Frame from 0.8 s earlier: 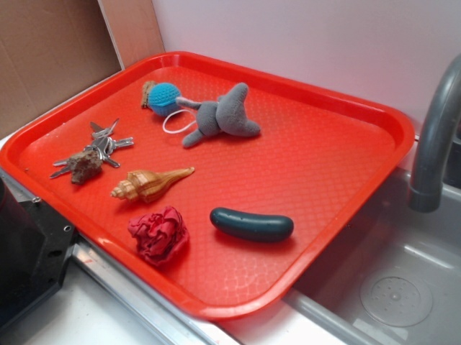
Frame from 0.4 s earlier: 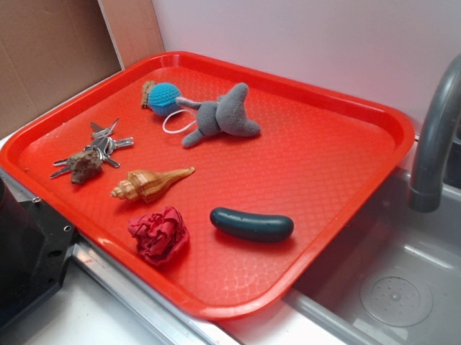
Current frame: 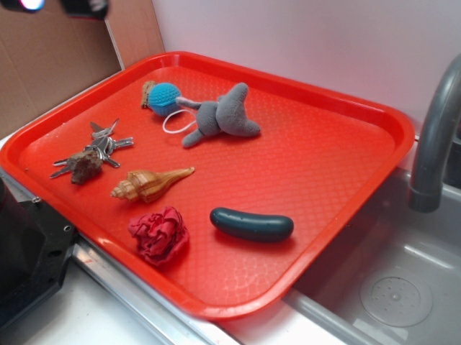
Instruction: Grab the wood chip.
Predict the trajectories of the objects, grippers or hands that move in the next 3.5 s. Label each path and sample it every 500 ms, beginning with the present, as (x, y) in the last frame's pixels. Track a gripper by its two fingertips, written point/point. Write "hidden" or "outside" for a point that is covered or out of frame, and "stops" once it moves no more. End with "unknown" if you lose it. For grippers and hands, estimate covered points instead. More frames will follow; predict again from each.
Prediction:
brown wood chip: (148, 94) (148, 94) (148, 94) (148, 94) (149, 94) (144, 98) (130, 77) (107, 11)
blue crocheted ball: (165, 100) (165, 100) (165, 100) (165, 100) (163, 98) (162, 103) (155, 113) (151, 105)
robot's right gripper: (45, 18)/(97, 24) (120, 38)/(173, 33) (136, 75)/(182, 68) (134, 93)/(180, 90) (130, 98)/(174, 97) (149, 98)/(174, 97) (131, 73)/(157, 73) outside

